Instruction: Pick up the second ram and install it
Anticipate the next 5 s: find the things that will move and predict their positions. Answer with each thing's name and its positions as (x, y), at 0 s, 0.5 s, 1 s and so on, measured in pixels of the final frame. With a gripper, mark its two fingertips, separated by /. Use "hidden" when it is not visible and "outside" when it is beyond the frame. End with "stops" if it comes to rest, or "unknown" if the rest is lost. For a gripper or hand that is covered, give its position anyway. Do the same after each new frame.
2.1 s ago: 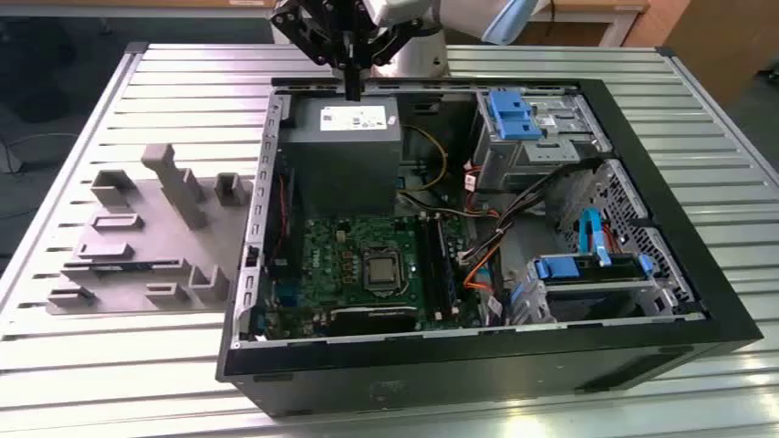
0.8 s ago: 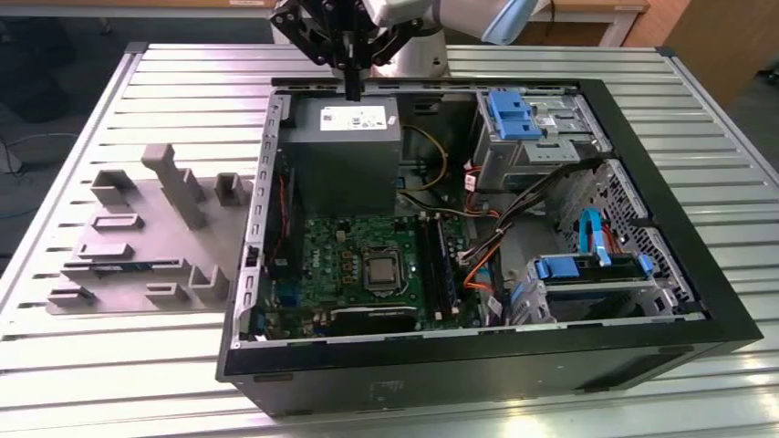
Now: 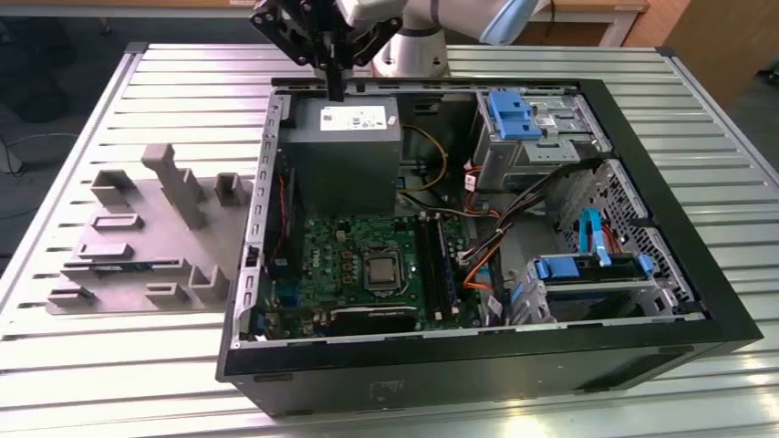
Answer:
gripper: (340, 117)/(339, 117) (328, 118)/(327, 118) (316, 120)/(316, 120) (301, 122)/(300, 122) (283, 124)/(282, 124) (266, 125)/(266, 125) (253, 127)/(252, 127) (244, 129)/(244, 129) (235, 132)/(235, 132) (225, 135)/(224, 135) (217, 138)/(217, 138)

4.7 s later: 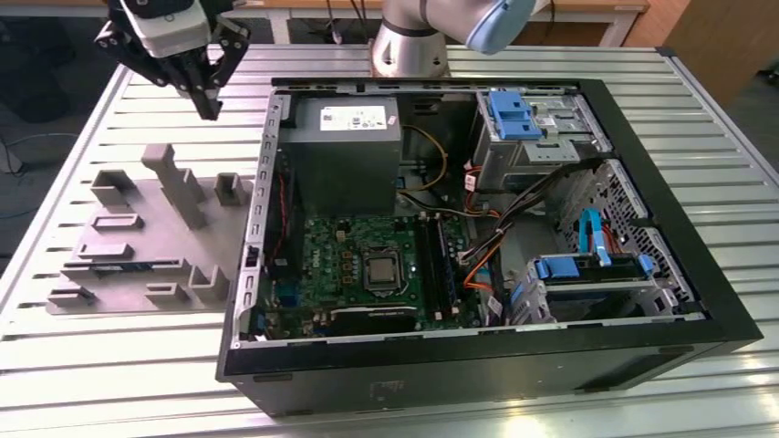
gripper: (222, 136)/(221, 136) (214, 139)/(214, 139) (206, 142)/(206, 142) (198, 144)/(197, 144) (191, 147)/(191, 147) (185, 151)/(185, 151) (179, 157)/(179, 157) (173, 164)/(173, 164) (166, 171)/(166, 171) (159, 178)/(159, 178) (151, 185)/(151, 185)

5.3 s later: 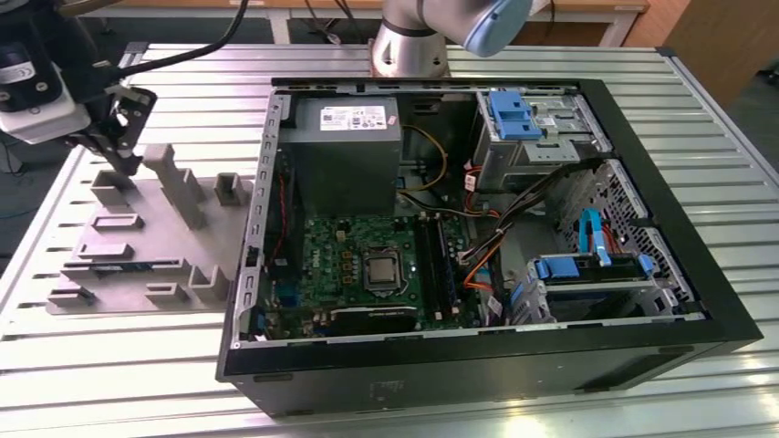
gripper: (145, 189)/(145, 189) (137, 195)/(136, 195) (131, 202)/(131, 202) (128, 208)/(127, 208) (123, 214)/(123, 214) (118, 218)/(117, 218) stops

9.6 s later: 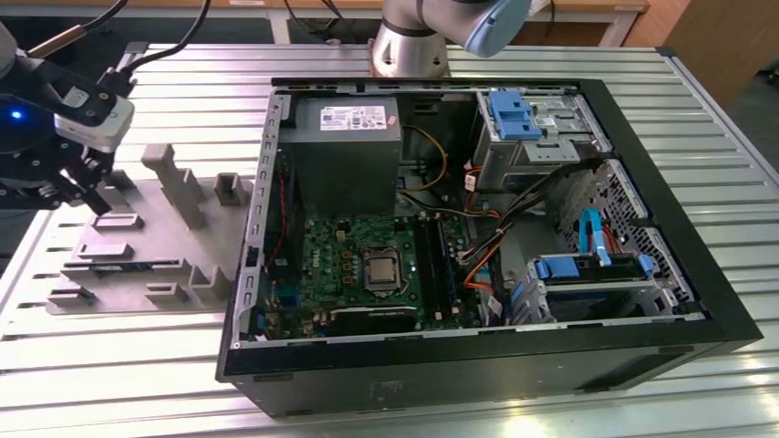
gripper: (116, 226)/(116, 226) (116, 227)/(116, 228) (117, 229)/(116, 229) (117, 231)/(117, 231) (117, 232)/(117, 233) (118, 234)/(117, 234) (118, 236)/(118, 236) (118, 237)/(118, 238) (119, 239)/(118, 240) (116, 244)/(115, 244) (111, 250)/(111, 250)

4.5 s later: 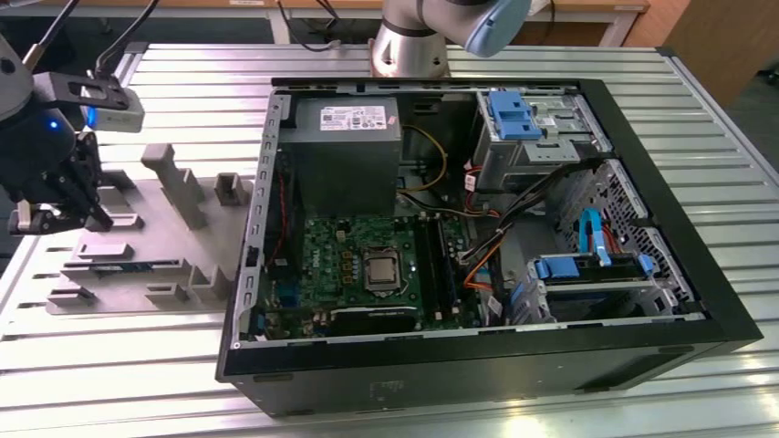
gripper: (116, 244)/(115, 244) (111, 250)/(111, 250) (111, 259)/(111, 259) (113, 266)/(113, 267) (116, 272)/(116, 272) stops

